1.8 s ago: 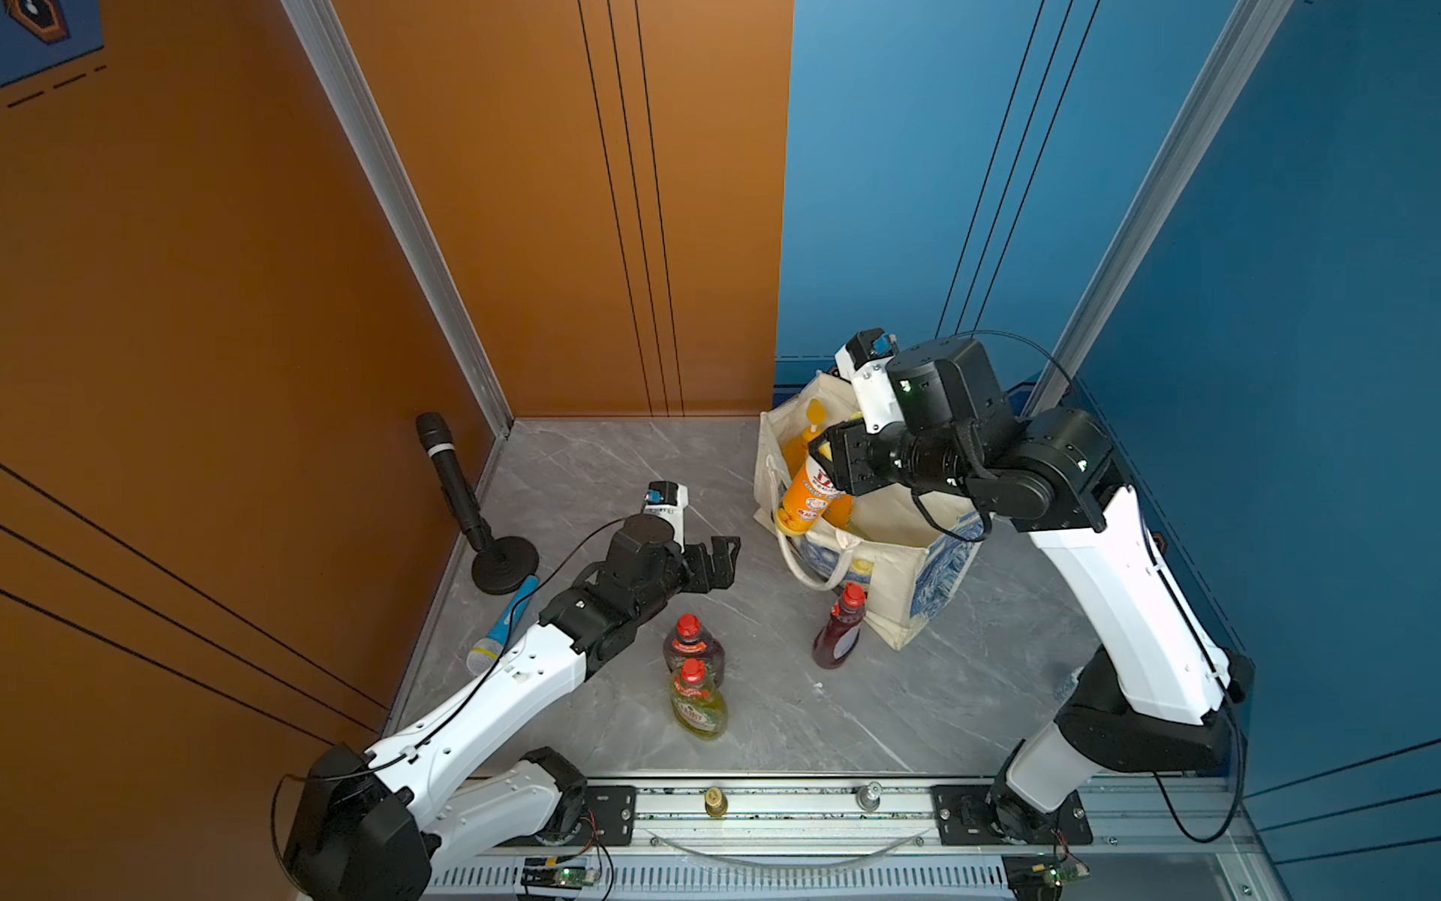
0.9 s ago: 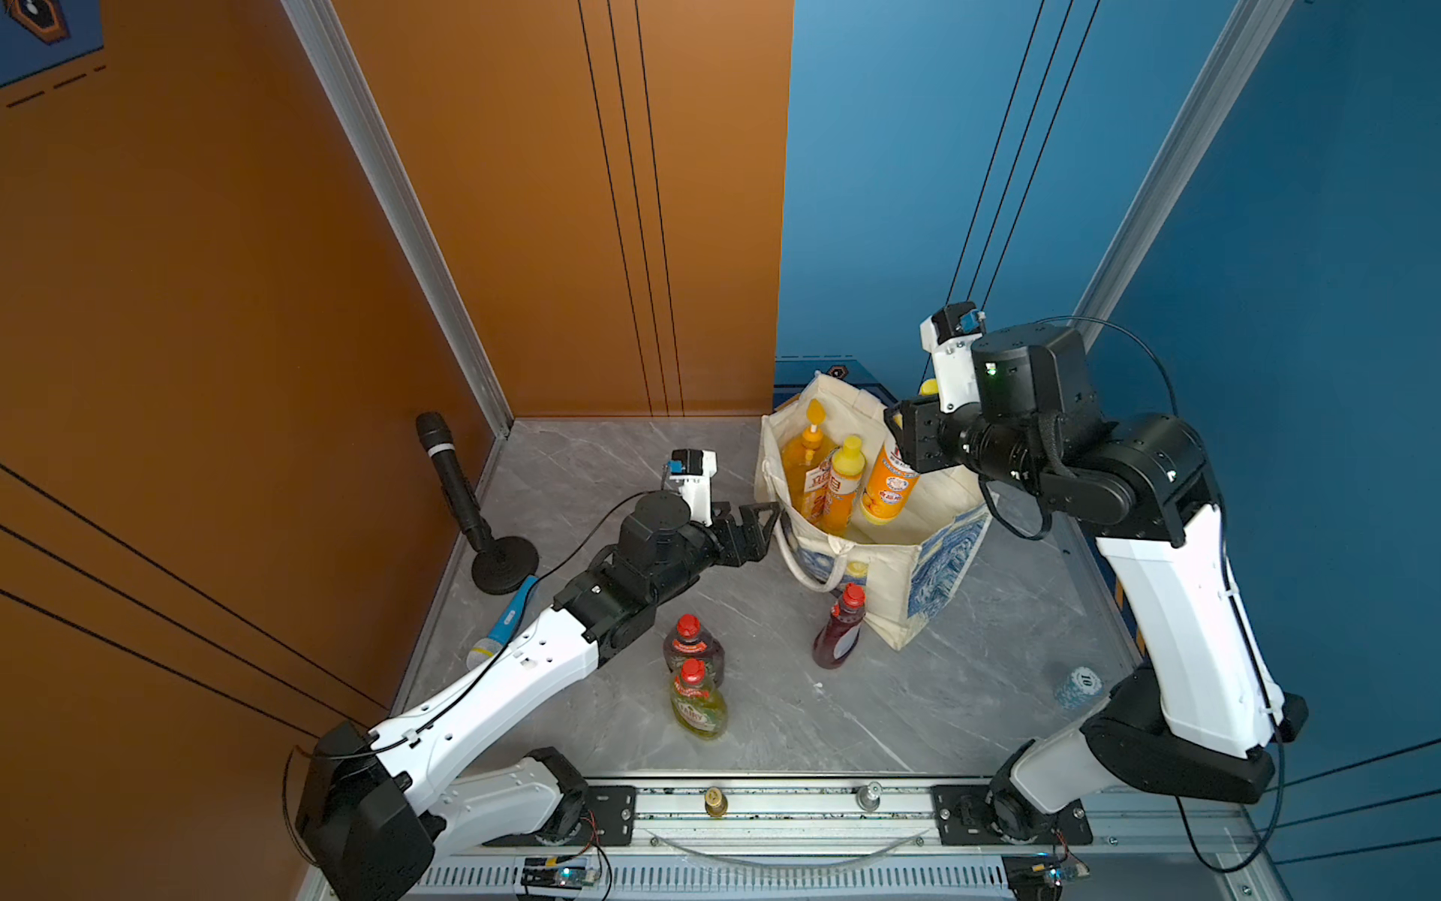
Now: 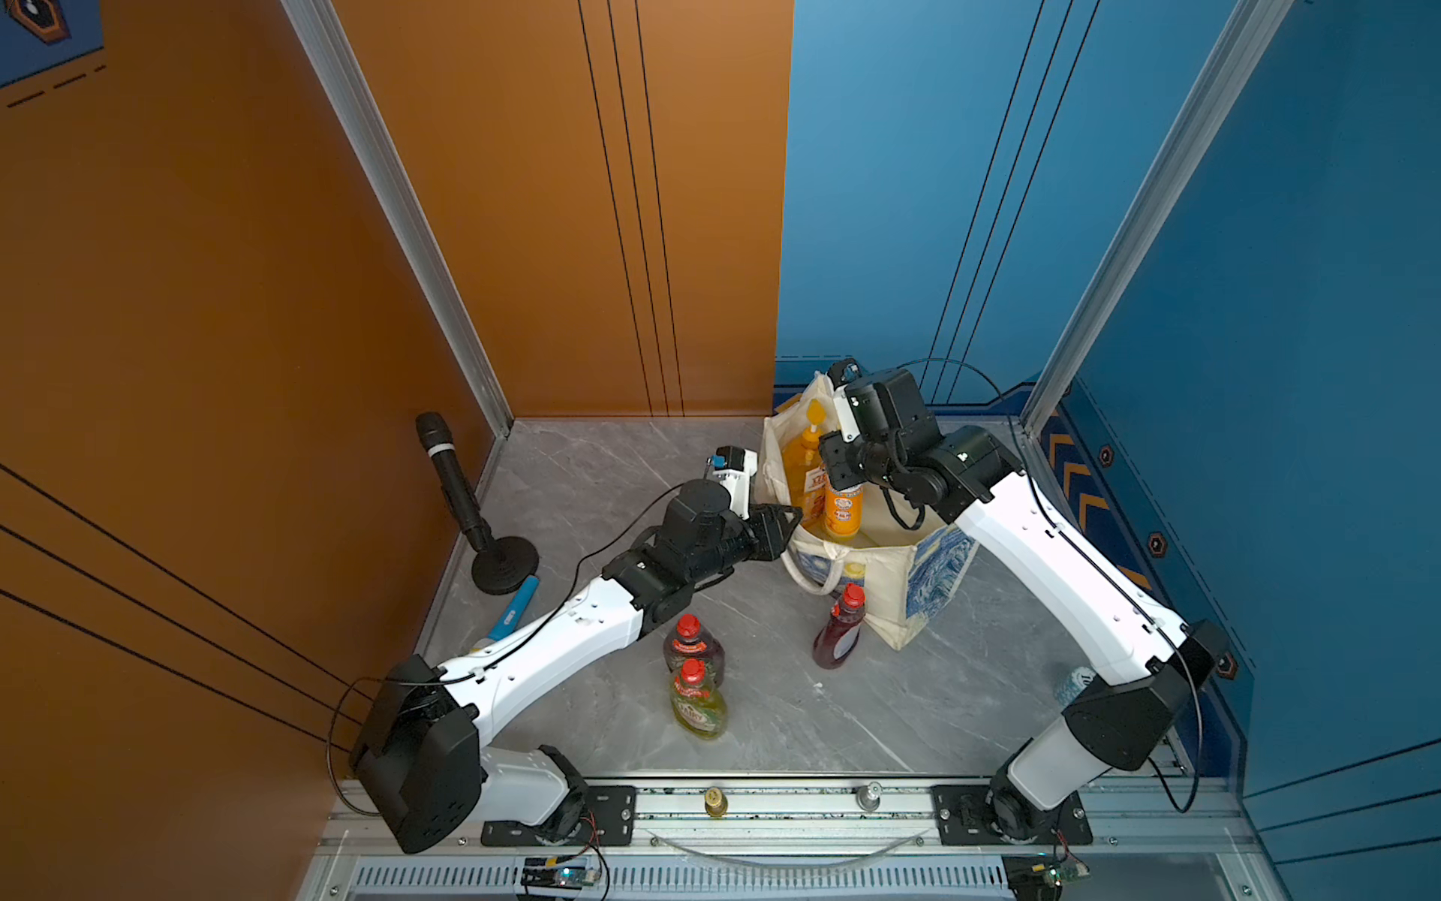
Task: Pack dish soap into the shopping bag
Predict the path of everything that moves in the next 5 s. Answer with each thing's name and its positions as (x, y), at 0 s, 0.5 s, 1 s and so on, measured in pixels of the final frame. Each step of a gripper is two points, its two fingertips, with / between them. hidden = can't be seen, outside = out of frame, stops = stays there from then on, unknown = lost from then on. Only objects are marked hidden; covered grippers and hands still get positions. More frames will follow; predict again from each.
robot's right gripper: (823, 448)/(852, 438) (808, 461)/(835, 450) (812, 455)/(838, 448) (800, 465)/(825, 458) (802, 470)/(828, 464) (795, 465)/(834, 456) (795, 455)/(836, 445) (812, 462)/(847, 458) (806, 472)/(837, 467) stops

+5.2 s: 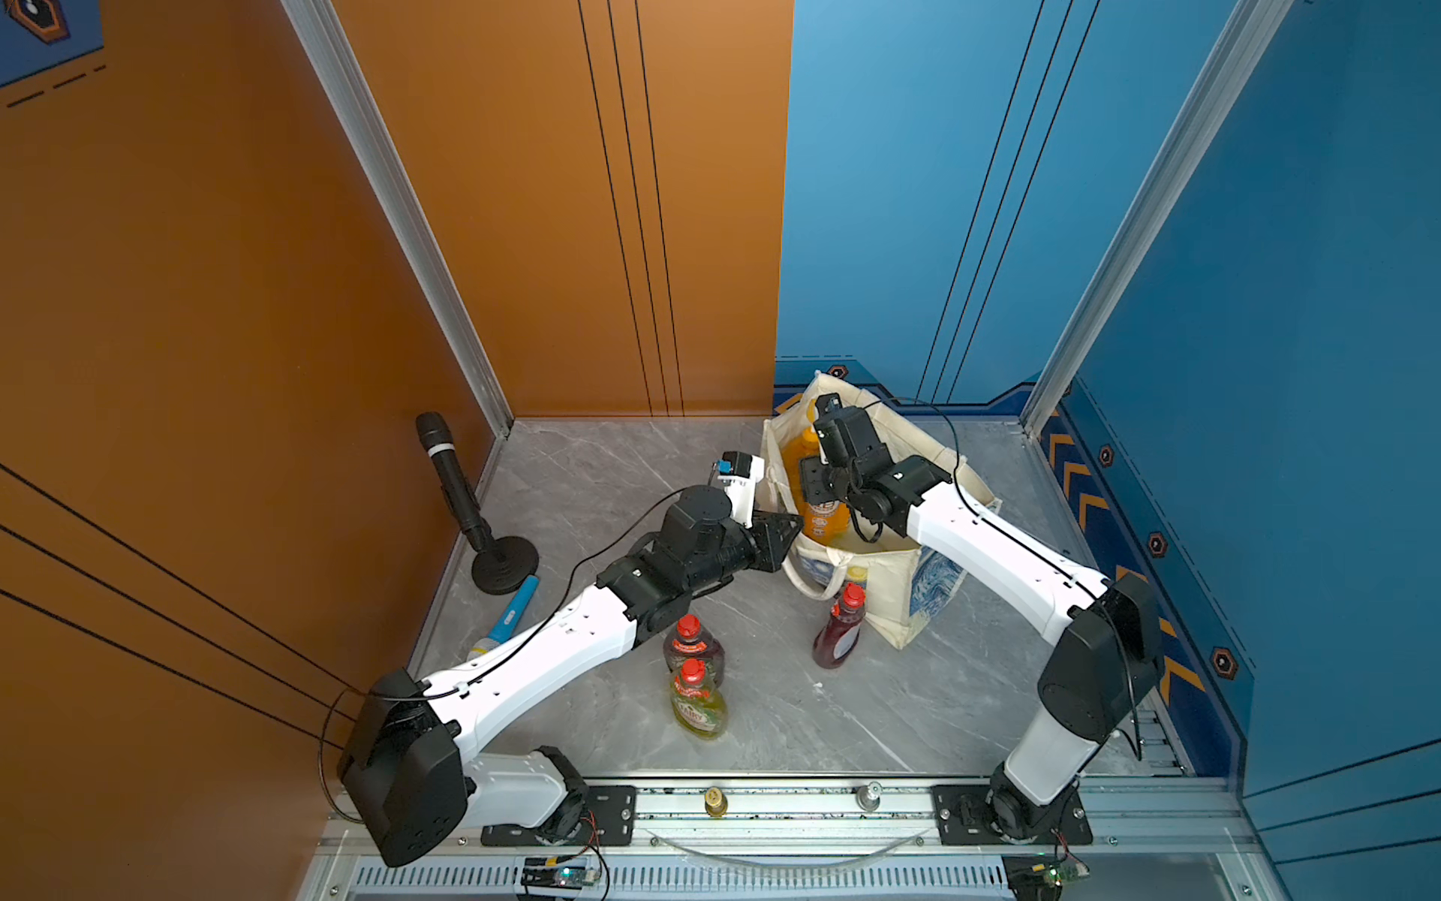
red soap bottle: (840, 628) (840, 628) (840, 628) (840, 628) (840, 628) (840, 628) (841, 629) (842, 632) (844, 636) (857, 642) (870, 623)
robot's left gripper: (791, 520)/(804, 521) (781, 518)/(811, 521) (766, 520)/(814, 525) (759, 519)/(808, 523) (753, 524)/(802, 526) (750, 523)/(800, 525) (751, 523)/(800, 525) (751, 522)/(800, 524) (751, 522)/(800, 524) (758, 526)/(801, 527) (776, 533)/(797, 533)
robot's right gripper: (803, 470)/(840, 463) (811, 474)/(861, 466) (841, 523)/(904, 516) (848, 601)/(910, 597) (831, 602)/(885, 603) (831, 602)/(873, 603) (834, 604)/(868, 605) (837, 608)/(873, 604) (839, 607)/(866, 603) (850, 616)/(875, 609) (868, 598)/(892, 588)

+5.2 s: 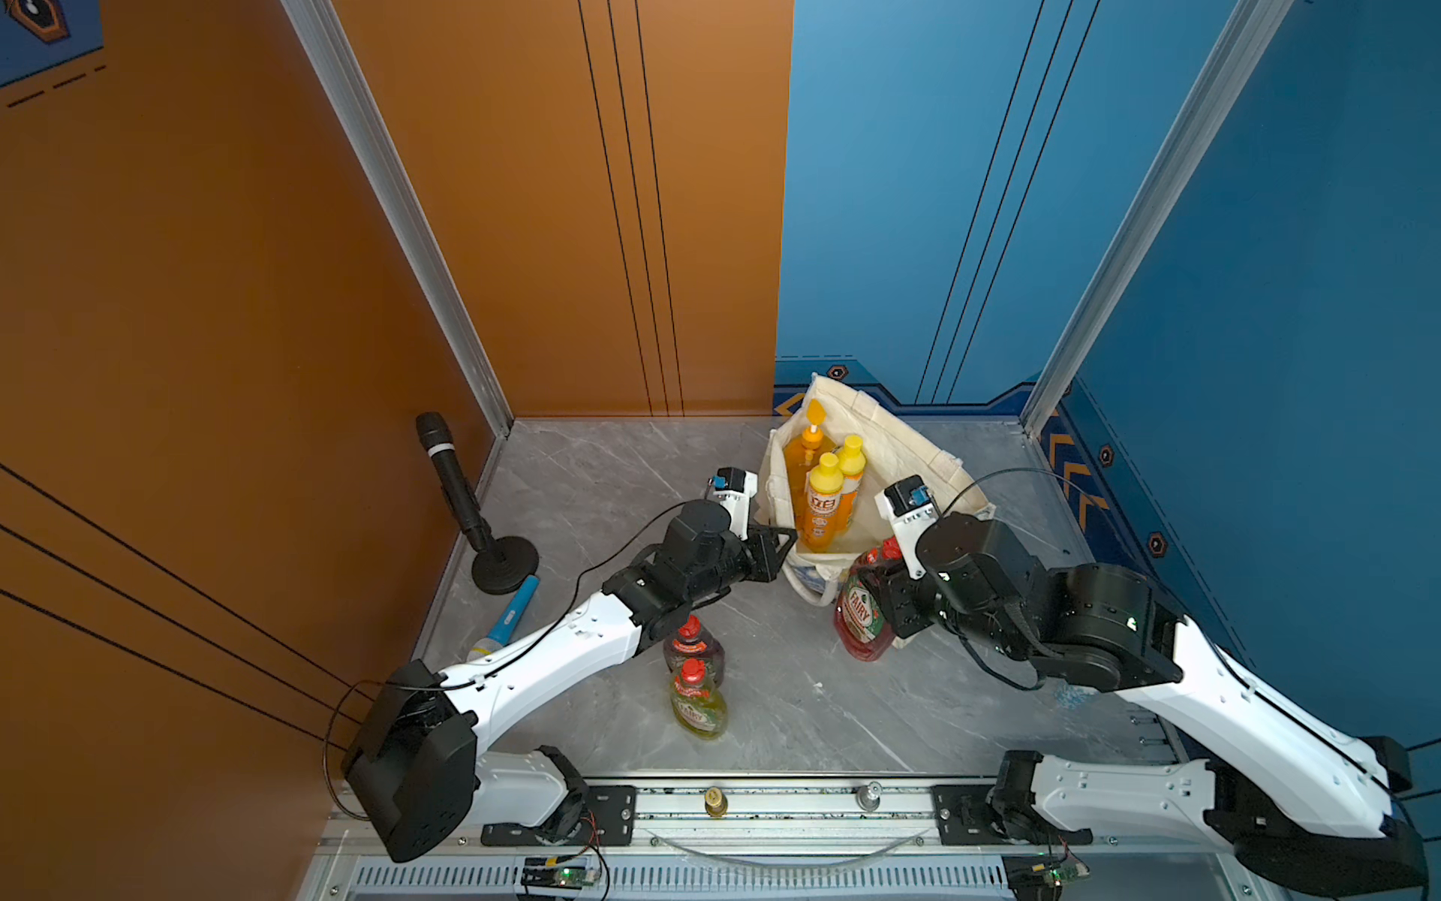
red soap bottle: (869, 601) (840, 541) (853, 498) (860, 509) (863, 518) stops
robot's left gripper: (783, 534)/(795, 535) (797, 544)/(800, 545) (805, 551)/(807, 551) (807, 552)/(809, 552) (807, 552)/(809, 552) (807, 552)/(810, 552) (808, 552)/(810, 552) (807, 552)/(811, 553) (806, 553)/(814, 554) (804, 552)/(818, 554) (785, 544)/(817, 551)
robot's right gripper: (860, 573)/(884, 561) (831, 506)/(857, 496) (846, 460)/(873, 455) (852, 470)/(878, 468) (877, 479)/(900, 484) (865, 484)/(886, 490) (862, 494)/(882, 500) (857, 501)/(876, 507) (848, 488)/(890, 504) (861, 463)/(909, 483) (908, 434)/(959, 459)

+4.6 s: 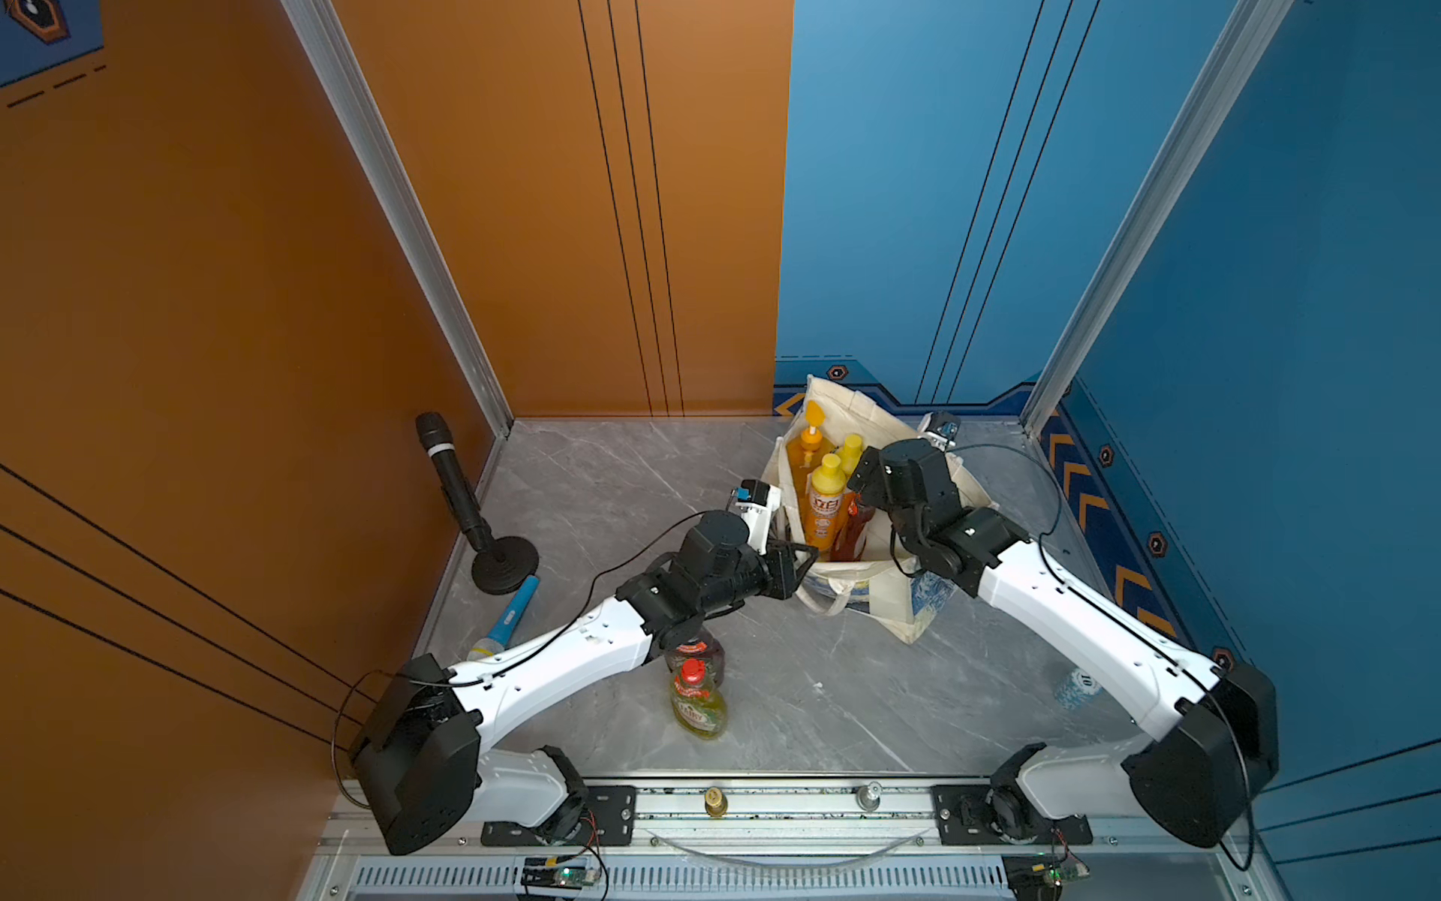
robot's left gripper: (803, 551)/(818, 553) (776, 538)/(816, 548) (682, 534)/(740, 545) (582, 578)/(645, 571) (565, 590)/(625, 571) (575, 596)/(632, 577) (582, 596)/(637, 577) stops
robot's right gripper: (866, 455)/(917, 477) (919, 431)/(970, 456) (893, 471)/(948, 478) (726, 602)/(781, 552) (679, 708)/(712, 652) (683, 697)/(711, 653) (677, 705)/(701, 665) (677, 711)/(699, 673) (677, 706)/(695, 675) (677, 711)/(690, 687) (728, 697)/(742, 677)

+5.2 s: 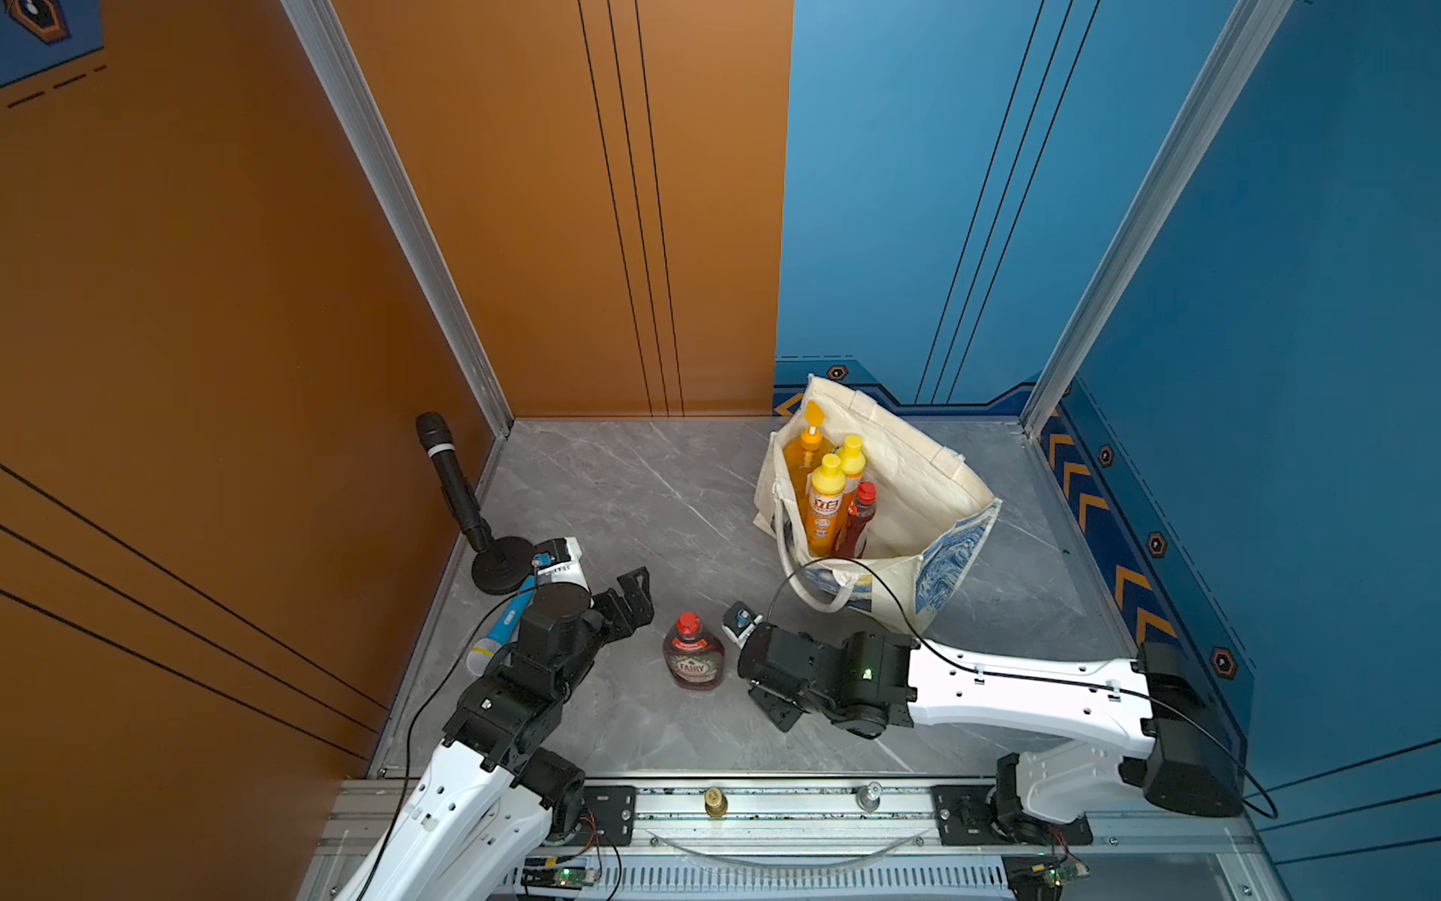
green soap bottle with red cap: hidden hidden (790, 669) (790, 669) (790, 669) (794, 664) (798, 647) (804, 617) (819, 580) (829, 550) (876, 532)
robot's left gripper: (591, 591)/(646, 572) (596, 586)/(650, 569) (597, 583)/(651, 566) (609, 573)/(663, 558) (632, 541)/(684, 529) (683, 507)/(725, 505) (740, 488)/(773, 490) (770, 490)/(794, 493) (791, 505)/(798, 506) stops
robot's right gripper: (755, 681)/(770, 664) (771, 652)/(804, 631) (769, 641)/(805, 620) (771, 637)/(803, 620) (771, 635)/(794, 622) (773, 638)/(793, 625) (784, 621)/(804, 610) (791, 590)/(812, 580) (813, 547)/(834, 540) (835, 508)/(856, 504) (899, 468)/(922, 468)

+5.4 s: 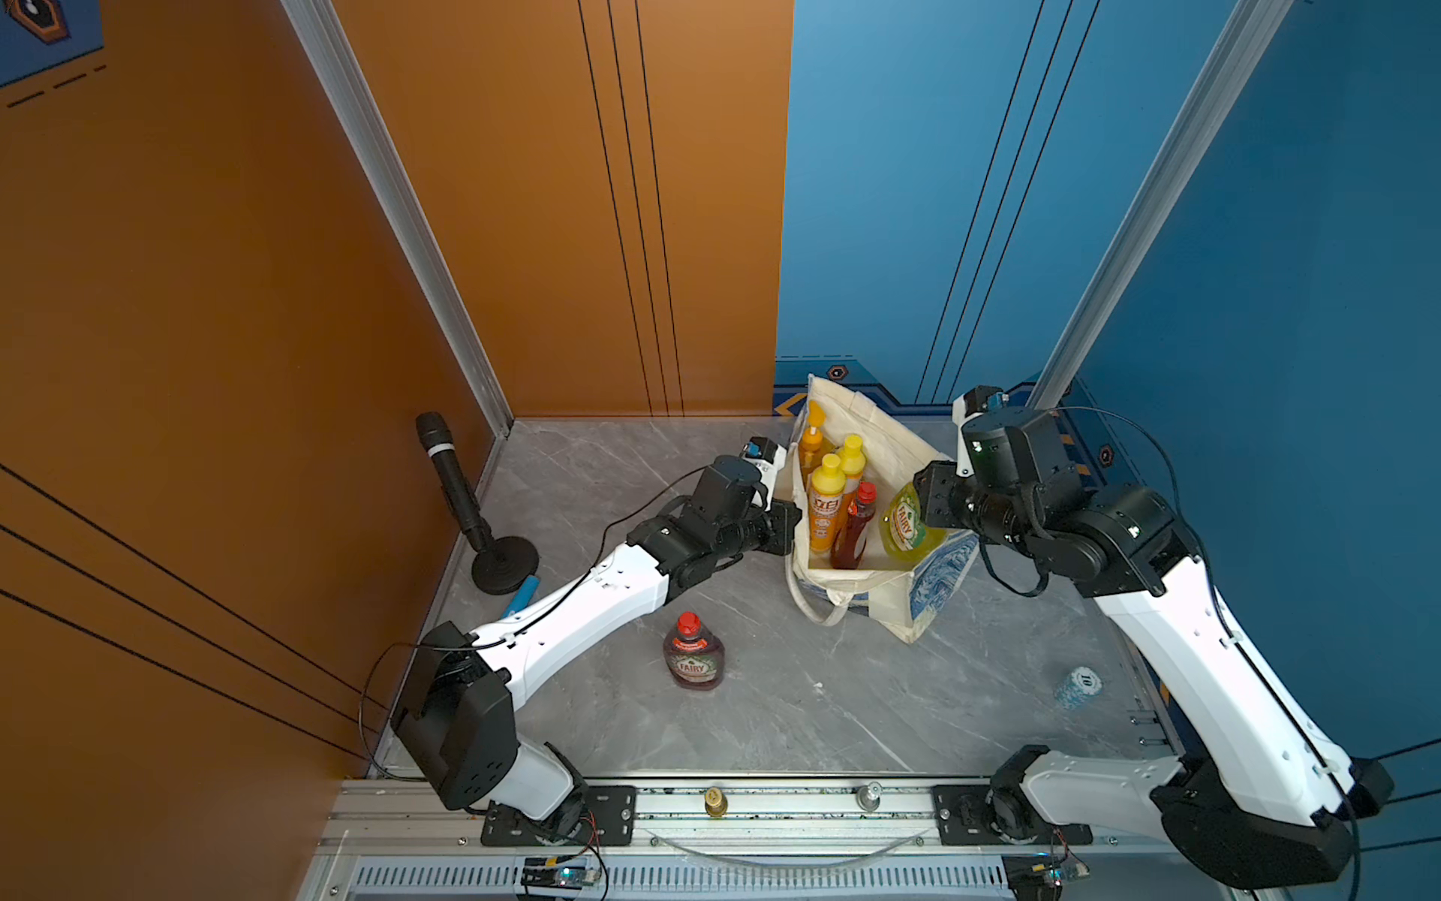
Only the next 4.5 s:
green soap bottle with red cap: (914, 518) (919, 523) (914, 525) (911, 520) (901, 522) (895, 525) stops
robot's left gripper: (800, 515)/(802, 515) (802, 518)/(804, 518) (803, 534)/(805, 534) (813, 557)/(815, 557) (831, 575)/(833, 576) stops
robot's right gripper: (917, 479)/(941, 481) (917, 489)/(941, 493) (916, 492)/(939, 498) (917, 489)/(939, 495) (909, 487)/(930, 493) (893, 491)/(913, 496) (891, 500)/(910, 505) (889, 504)/(908, 509) (888, 489)/(921, 500) (895, 477)/(930, 487)

